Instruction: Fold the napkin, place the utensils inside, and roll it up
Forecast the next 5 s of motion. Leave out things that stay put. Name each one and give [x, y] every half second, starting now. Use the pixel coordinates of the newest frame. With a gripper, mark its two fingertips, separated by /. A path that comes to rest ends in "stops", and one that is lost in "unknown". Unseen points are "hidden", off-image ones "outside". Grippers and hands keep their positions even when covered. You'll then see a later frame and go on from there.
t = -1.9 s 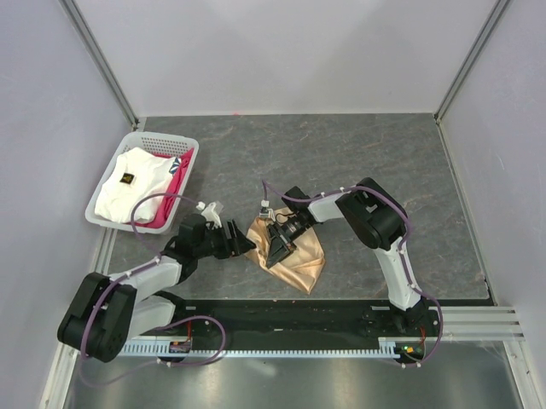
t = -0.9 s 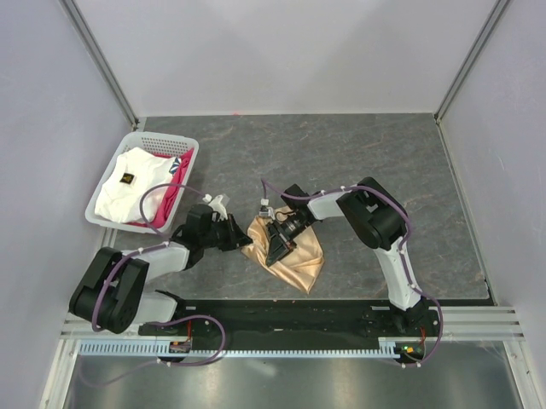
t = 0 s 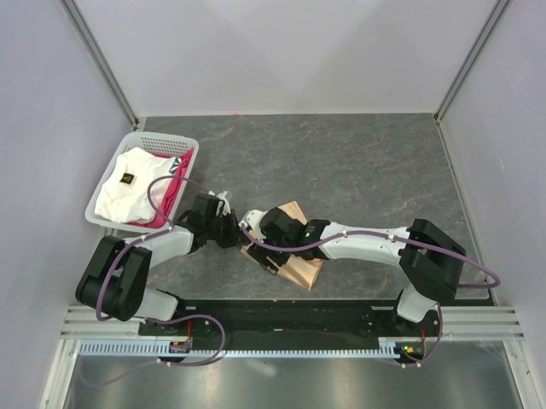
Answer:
robot's left gripper: [250, 242]/[250, 242] [250, 242]/[250, 242] [250, 243]/[250, 243] [233, 238]/[248, 233] [230, 248]/[247, 242] [235, 243]/[248, 239] [243, 246]/[244, 245] [244, 246]/[244, 246] [245, 244]/[245, 244] stops
robot's right gripper: [263, 266]/[274, 249] [264, 271]/[273, 254] [266, 266]/[268, 261] [264, 266]/[265, 264] [264, 265]/[264, 264] [264, 268]/[265, 267] [266, 268]/[266, 268] [266, 257]/[275, 247] [265, 273]/[273, 253] [268, 269]/[276, 250] [268, 267]/[275, 247]

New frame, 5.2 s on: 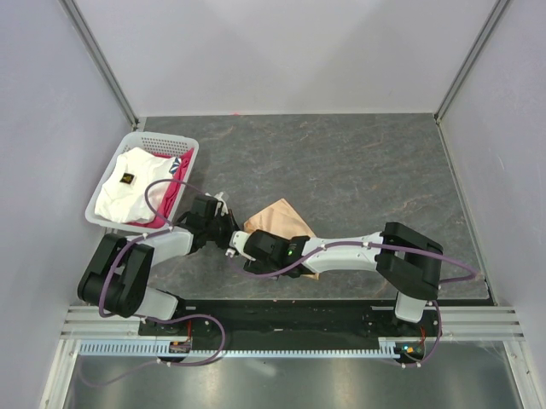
peach satin napkin: [282, 240] [283, 240] [285, 241] [288, 247] [289, 251] [288, 253] [288, 253] [288, 252] [289, 252] stops
robot's left gripper: [249, 241]/[249, 241] [249, 241]/[249, 241] [248, 240]/[250, 239] [230, 237]/[246, 233] [234, 246]/[251, 243] [239, 242]/[255, 239] [249, 244]/[257, 243] [253, 245]/[253, 245] stops
robot's right gripper: [268, 266]/[275, 246] [267, 264]/[272, 245] [268, 259]/[269, 255] [271, 260]/[273, 258] [269, 263]/[270, 262] [268, 265]/[268, 264] [268, 264]/[269, 264] [268, 262]/[271, 261] [271, 253]/[281, 238] [267, 264]/[277, 244] [272, 258]/[274, 254]

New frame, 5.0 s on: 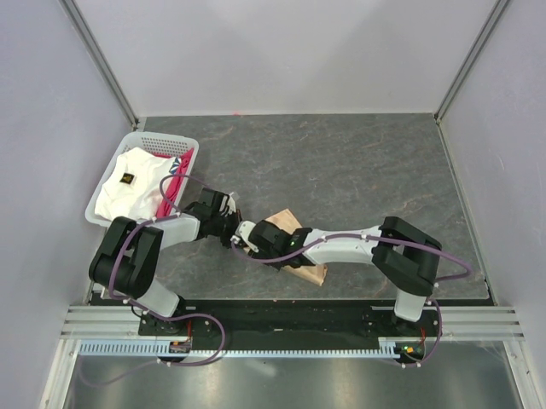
peach satin napkin: [289, 248] [288, 251] [286, 253] [285, 252] [283, 248] [281, 243] [280, 241] [280, 241] [287, 248] [291, 257] [291, 261]
robot's left gripper: [255, 246]/[255, 246] [239, 238]/[254, 232] [234, 240]/[249, 236] [243, 241]/[256, 238] [252, 240]/[252, 240] [251, 239]/[251, 239] [251, 240]/[251, 240] [253, 240]/[253, 240] [249, 232]/[259, 228] [242, 233]/[257, 229] [248, 238]/[262, 234]
robot's right gripper: [271, 260]/[274, 252] [273, 256]/[274, 254] [270, 261]/[271, 260] [269, 261]/[270, 261] [269, 261]/[271, 261] [275, 247]/[285, 236] [272, 259]/[281, 239] [274, 257]/[282, 238] [277, 253]/[280, 248] [283, 261]/[286, 258] [279, 263]/[281, 262]

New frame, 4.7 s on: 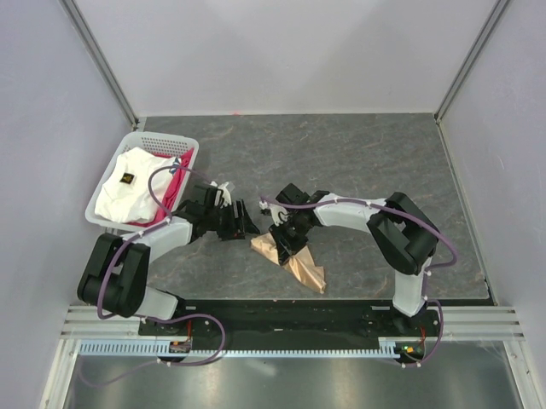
peach satin napkin: [292, 260] [291, 261] [290, 260] [289, 256] [289, 254] [290, 252] [292, 255] [288, 255] [285, 254] [288, 251] [290, 249]
robot's left gripper: [245, 236]/[259, 232] [253, 239]/[264, 235] [260, 238]/[260, 238] [260, 238]/[260, 238] [260, 239]/[260, 239] [254, 236]/[266, 231] [237, 221]/[254, 216] [245, 226]/[259, 222] [257, 229]/[259, 228] stops
robot's right gripper: [281, 263]/[284, 261] [279, 263]/[281, 262] [277, 258]/[284, 255] [268, 260]/[280, 241] [273, 264]/[283, 245] [277, 254]/[280, 250] [279, 254]/[282, 251] [274, 254]/[276, 253] [271, 254]/[272, 254] [271, 249]/[277, 247] [269, 234]/[281, 219]

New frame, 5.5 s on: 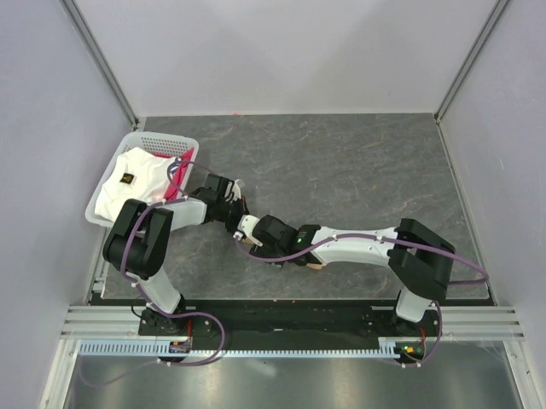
peach satin napkin: [290, 248] [290, 244] [290, 241] [285, 243] [283, 245] [283, 247] [287, 239] stops
robot's left gripper: [259, 232]/[259, 232] [260, 230]/[260, 230] [244, 216]/[258, 211] [235, 223]/[251, 218] [243, 222]/[253, 218] [251, 229]/[253, 228] [254, 228]/[254, 228] stops
robot's right gripper: [273, 255]/[281, 235] [279, 248]/[282, 240] [279, 246]/[281, 242] [272, 249]/[274, 247] [271, 252]/[273, 250] [271, 252]/[273, 250] [275, 235]/[287, 225] [276, 252]/[286, 232] [277, 248]/[285, 227] [278, 247]/[285, 225] [279, 243]/[285, 222]

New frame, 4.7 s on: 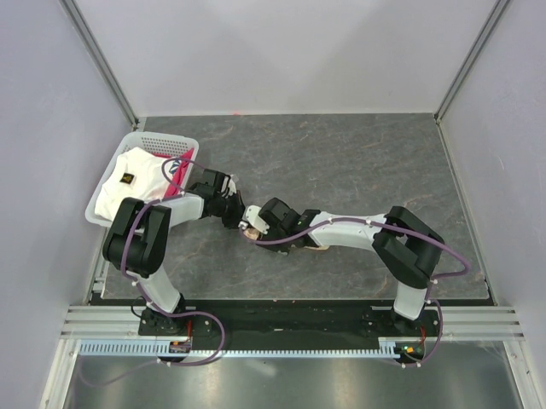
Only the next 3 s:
peach satin napkin: [287, 235] [288, 235] [292, 236] [310, 227] [326, 216] [333, 209] [332, 209]
robot's left gripper: [255, 226]/[255, 226] [256, 226]/[256, 226] [253, 214]/[263, 209] [236, 203]/[250, 195] [231, 199]/[246, 193] [218, 190]/[239, 186] [205, 183]/[229, 184]
robot's right gripper: [279, 244]/[287, 223] [279, 243]/[285, 222] [281, 241]/[285, 233] [295, 230]/[301, 227] [321, 206]/[330, 206] [318, 188]/[344, 186] [336, 182]/[363, 179]

